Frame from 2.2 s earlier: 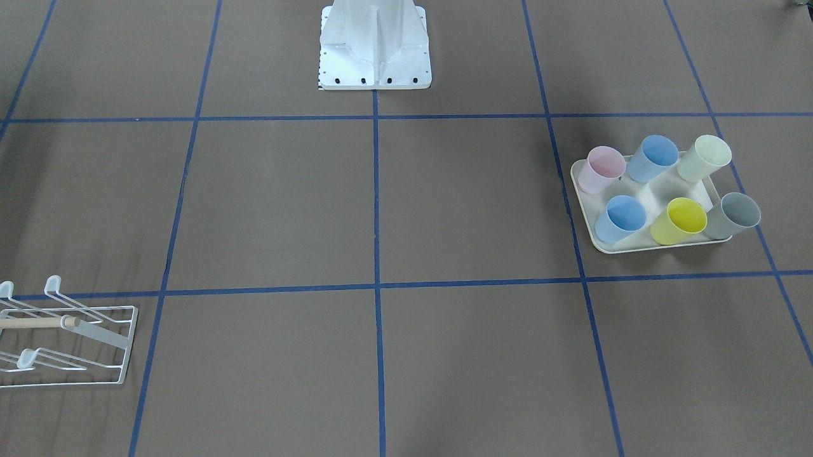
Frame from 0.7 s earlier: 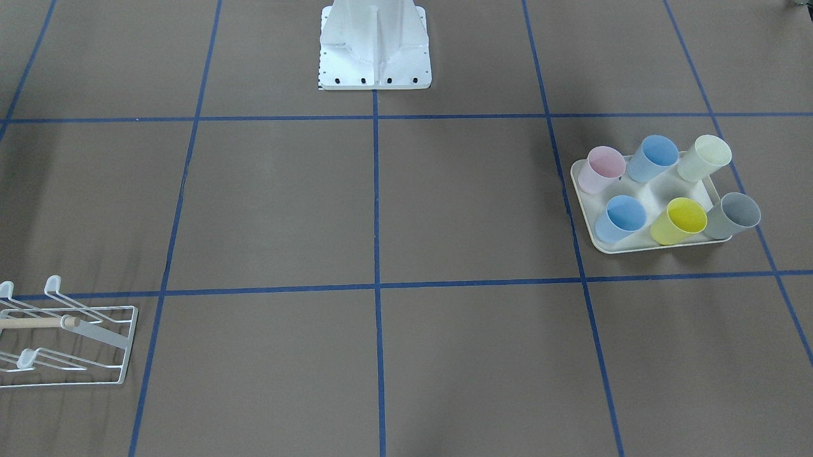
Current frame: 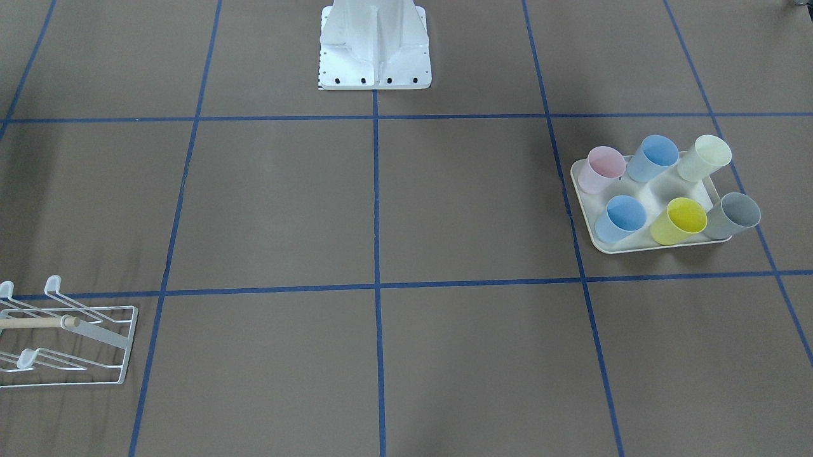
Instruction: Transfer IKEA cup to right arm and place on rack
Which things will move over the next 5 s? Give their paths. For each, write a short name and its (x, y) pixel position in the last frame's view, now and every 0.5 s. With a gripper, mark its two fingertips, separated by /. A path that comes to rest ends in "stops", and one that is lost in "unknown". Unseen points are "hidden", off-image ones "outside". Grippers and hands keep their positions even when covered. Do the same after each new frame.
white cup: (704, 159) (704, 159) (704, 159) (704, 159) (704, 159) (704, 159) (704, 159) (718, 157) (733, 154) (749, 152) (769, 150)
robot's left gripper: outside (808, 149)/(769, 147) (776, 143)/(739, 144) (767, 146)/(730, 148) (755, 149)/(720, 150) (749, 156)/(714, 158) (736, 158)/(704, 159) (721, 159)/(712, 160) (728, 157)/(727, 157) (767, 151)/(766, 151) (809, 144)/(808, 144)

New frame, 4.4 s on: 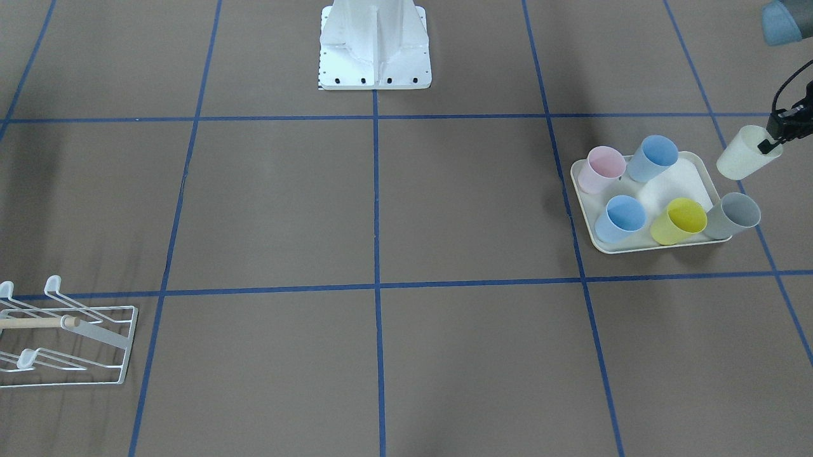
white cup: (747, 152) (767, 151) (787, 149) (749, 159) (688, 175) (626, 190) (548, 168) (465, 139) (398, 118) (373, 123) (350, 125)
robot's left gripper: (762, 152)/(761, 152) (805, 145)/(804, 145) outside (790, 152)/(789, 152) (732, 172)/(732, 172) (641, 186)/(641, 186) (524, 171)/(523, 171) (444, 134)/(444, 134) (406, 126)/(406, 125) (382, 134)/(382, 133) (361, 136)/(361, 135)
robot's right gripper: outside outside outside outside outside outside (25, 200)/(11, 229) (119, 152)/(121, 191) (183, 124)/(185, 167) (248, 106)/(250, 152) (282, 96)/(287, 141)

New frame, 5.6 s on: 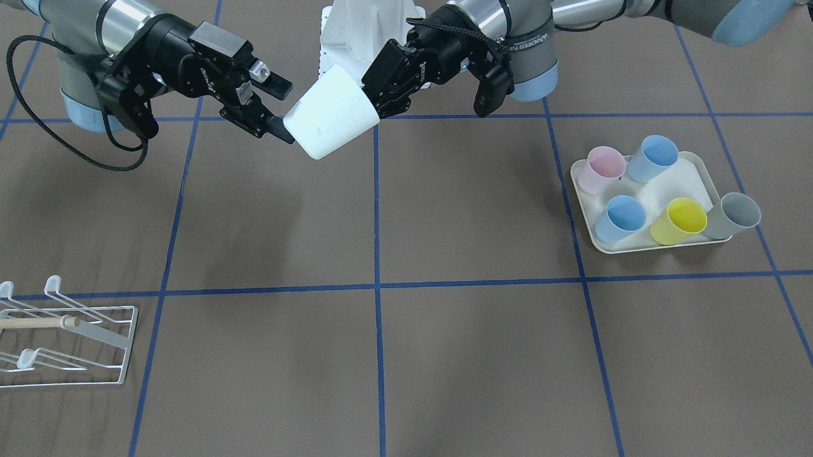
white cup: (330, 113) (326, 112) (312, 103) (302, 98) (298, 98) (294, 99) (270, 124) (217, 199) hidden hidden hidden
robot's left gripper: (343, 123)/(342, 122) (338, 122)/(338, 121) (325, 115)/(325, 114) (311, 106)/(310, 105) (309, 109)/(309, 108) (321, 120)/(312, 99) (343, 129)/(330, 93) (374, 150)/(358, 113) (435, 156)/(407, 118) (508, 149)/(468, 119) (590, 157)/(548, 137)
robot's right gripper: (292, 95)/(298, 137) (290, 96)/(300, 136) (292, 98)/(302, 137) (295, 99)/(304, 137) (300, 101)/(308, 136) (305, 105)/(311, 134) (277, 123)/(284, 155) (221, 206)/(220, 234) (136, 292)/(113, 309) outside outside

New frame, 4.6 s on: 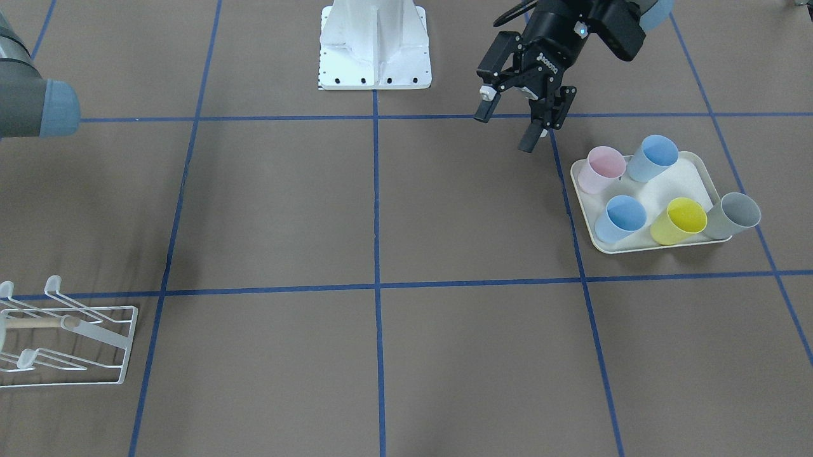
robot's left gripper: (523, 151)/(482, 123) (603, 156)/(561, 138) (633, 155)/(591, 138) (632, 155)/(590, 139) (632, 156)/(590, 139) (633, 156)/(591, 140) (633, 156)/(592, 140) (634, 157)/(592, 140) (633, 156)/(592, 139) (646, 155)/(605, 138) (708, 168)/(664, 153)

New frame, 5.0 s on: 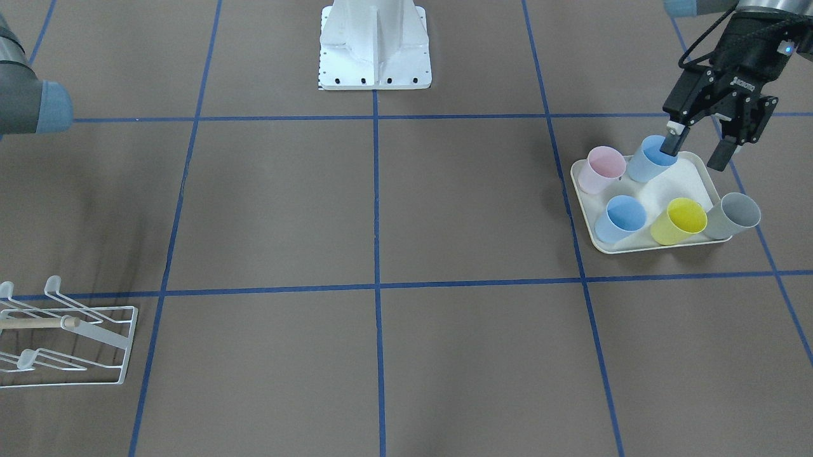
light blue cup: (652, 159) (652, 159) (652, 159) (652, 159) (652, 159) (652, 159) (652, 159) (652, 159) (652, 159) (664, 146) (697, 137)
robot's left gripper: (711, 169)/(667, 155) (763, 184)/(714, 176) (757, 160)/(715, 157) (756, 148)/(719, 150) (732, 149)/(696, 153) (710, 148)/(674, 151) (696, 150)/(664, 153) (682, 155)/(665, 156) (674, 157)/(662, 158) (673, 150)/(673, 150) (717, 129)/(717, 129)
robot's right gripper: outside outside (13, 232)/outside (89, 185)/(79, 217) (133, 160)/(130, 202) (145, 158)/(141, 200) (149, 157)/(145, 199) stops

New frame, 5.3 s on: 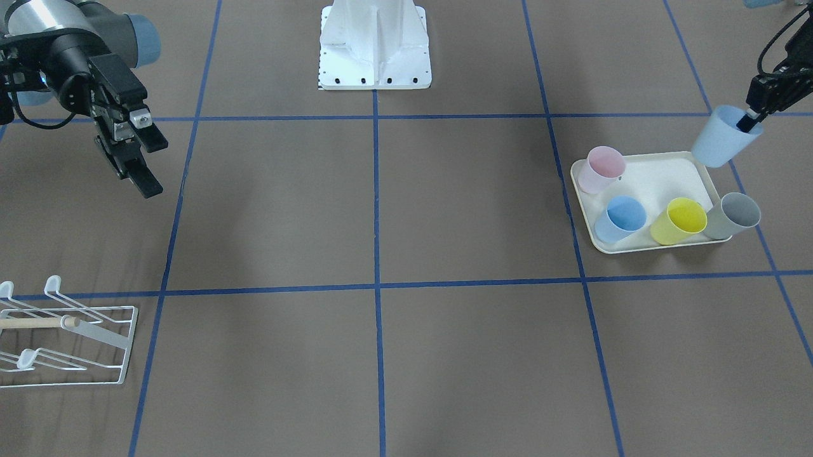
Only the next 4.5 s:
light blue cup: (725, 137) (718, 139) (697, 133) (642, 108) (579, 109) (515, 115) (450, 120) (426, 116) (407, 112) (398, 106)
robot's left gripper: (743, 131)/(742, 131) (740, 143)/(739, 143) (716, 126)/(716, 126) (644, 108)/(644, 108) (605, 110)/(606, 109) (517, 120)/(517, 119) (453, 124)/(454, 124) (429, 121)/(429, 120) (414, 116)/(414, 115) (406, 111)/(406, 111)
robot's right gripper: (160, 153)/(156, 195) (170, 140)/(172, 184) (173, 131)/(182, 175) (236, 90)/(249, 139) (311, 58)/(318, 109) (359, 67)/(357, 115) (362, 71)/(358, 119) (366, 85)/(361, 129) (382, 82)/(376, 127) (386, 84)/(379, 127)

